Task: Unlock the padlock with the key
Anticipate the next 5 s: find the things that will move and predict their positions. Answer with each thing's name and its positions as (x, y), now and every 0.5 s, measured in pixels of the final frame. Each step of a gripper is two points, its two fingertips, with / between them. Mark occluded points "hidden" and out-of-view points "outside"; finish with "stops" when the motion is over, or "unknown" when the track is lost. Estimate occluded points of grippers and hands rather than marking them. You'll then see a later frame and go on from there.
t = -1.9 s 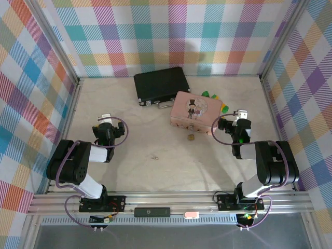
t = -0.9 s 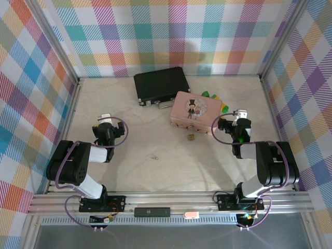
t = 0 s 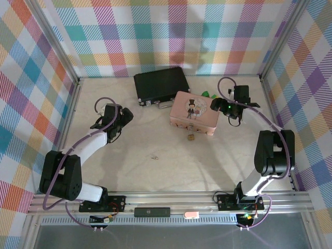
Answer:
pink illustrated case: (195, 113) (193, 114) (182, 126) (169, 123) (159, 120) stops
brass padlock: (191, 136) (190, 136) (187, 146) (175, 144) (164, 142) (164, 142) (164, 142) hidden hidden hidden hidden
robot's left gripper: (113, 125)/(127, 114) (117, 125)/(130, 114) (125, 127)/(138, 116) (127, 126)/(140, 115) (124, 129)/(137, 118) (123, 133)/(136, 122) (119, 135)/(132, 123) (117, 136)/(130, 124) (116, 137)/(129, 125) (114, 140)/(126, 127) (115, 142)/(127, 129)
robot's right gripper: (213, 106)/(226, 111) (210, 113)/(217, 116) (200, 122)/(206, 123) (182, 117)/(187, 118) (178, 115)/(189, 116) (166, 141)/(179, 139) (159, 139)/(172, 137) (156, 141)/(167, 141) (157, 150)/(166, 148) (154, 159)/(161, 156) (155, 159)/(160, 157)

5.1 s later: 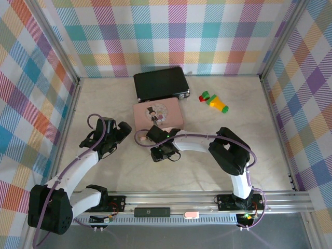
small silver key: hidden hidden hidden (171, 122) (170, 125) (168, 121) (167, 118) (166, 117) (167, 114) hidden hidden
robot's left gripper: (115, 142)/(127, 129) (115, 142)/(127, 129) (124, 141)/(134, 128) (147, 120)/(152, 113) (163, 117)/(166, 112) (163, 117)/(167, 113) (163, 118)/(167, 114) (164, 116)/(167, 113) (166, 113)/(166, 113) (167, 105)/(167, 105) (168, 106)/(168, 106)
robot's right gripper: (155, 159)/(160, 157) (157, 155)/(157, 155) (162, 146)/(162, 146) (174, 123)/(174, 123) (173, 125)/(173, 125) (172, 122)/(172, 122) (170, 119)/(170, 119) (169, 118)/(169, 118) (169, 116)/(169, 117) (176, 112)/(181, 114) (180, 120)/(185, 123)

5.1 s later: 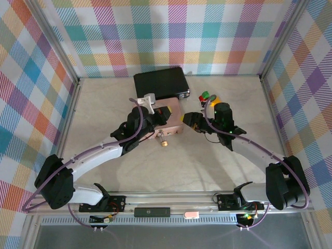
small silver key: hidden (173, 112) (173, 111) (173, 112) (173, 113) (174, 113) (176, 117) (183, 126) (192, 134) stops
robot's left gripper: (170, 108)/(170, 108) (171, 111)/(171, 111) (171, 109)/(171, 108) (172, 110)/(172, 110) (171, 110)/(171, 110) (172, 110)/(172, 110) (160, 117)/(170, 113) (154, 138)/(168, 136) (158, 144)/(169, 143) (161, 144)/(168, 143) (161, 142)/(166, 141)
robot's right gripper: (180, 119)/(185, 122) (179, 114)/(180, 115) (176, 116)/(177, 117) (174, 115)/(174, 115) (173, 114)/(173, 114) (174, 114)/(174, 114) (176, 117)/(176, 117) (186, 129)/(187, 129) (194, 138)/(194, 138) (193, 137)/(194, 137) (192, 136)/(193, 136)

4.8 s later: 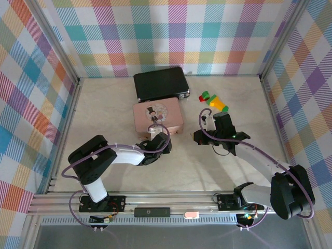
pink illustrated case: (158, 119) (158, 118) (158, 118) (161, 117) (164, 116) (164, 121) (165, 123) (165, 124) stops
small silver key: (191, 135) (190, 135) (190, 134) (190, 133) (190, 134) (188, 144) (187, 147) stops
robot's left gripper: (160, 142)/(167, 142) (162, 141)/(166, 140) (163, 139)/(168, 138) (168, 136)/(172, 134) (171, 134)/(172, 134) (170, 141)/(171, 140) (171, 144)/(172, 144) (166, 147)/(174, 146) (165, 148)/(171, 147) (167, 149)/(171, 148) (168, 150)/(172, 150)
robot's right gripper: (193, 136)/(193, 136) (191, 136)/(192, 136) (192, 136)/(192, 136) (192, 134)/(192, 134) (192, 135)/(192, 135) (190, 144)/(190, 144) (189, 149)/(189, 149) (189, 148)/(189, 148) stops

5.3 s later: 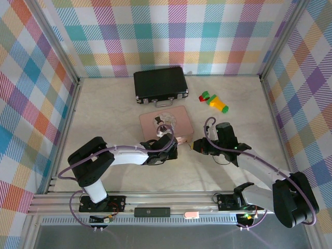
pink illustrated case: (167, 127) (163, 126) (162, 123) (161, 120) (161, 119) stops
robot's left gripper: (174, 152)/(174, 152) (173, 150)/(174, 150) (176, 143)/(177, 142) (178, 138)/(179, 137) (178, 137)/(179, 137) (178, 136)/(179, 136) stops
robot's right gripper: (192, 146)/(192, 146) (192, 146)/(192, 146) (191, 147)/(191, 147) (188, 147)/(188, 147) (187, 146)/(187, 146) (185, 146)/(185, 146) (186, 142)/(186, 142) stops

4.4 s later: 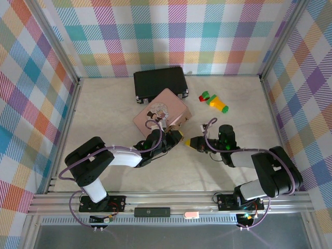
small silver key: (185, 143) (185, 144) (186, 144) (185, 144) (185, 143) (185, 142) (184, 140) (184, 139) (187, 139) (192, 142) (199, 140)
robot's left gripper: (180, 134)/(181, 133) (180, 135)/(181, 134) (180, 135)/(181, 135) (180, 136)/(181, 135) (181, 135)/(182, 134) (182, 134)/(183, 133) (181, 134)/(182, 133) (180, 134)/(181, 134) (182, 134)/(183, 133) (180, 136)/(181, 135) (171, 137)/(172, 136)
robot's right gripper: (186, 142)/(186, 142) (186, 143)/(187, 143) (187, 144)/(187, 144) (187, 143)/(187, 143) (186, 143)/(186, 143) (187, 142)/(187, 142) (185, 141)/(185, 141) (185, 139)/(185, 139) (188, 136)/(188, 136) (195, 138)/(195, 138) (199, 136)/(199, 136)

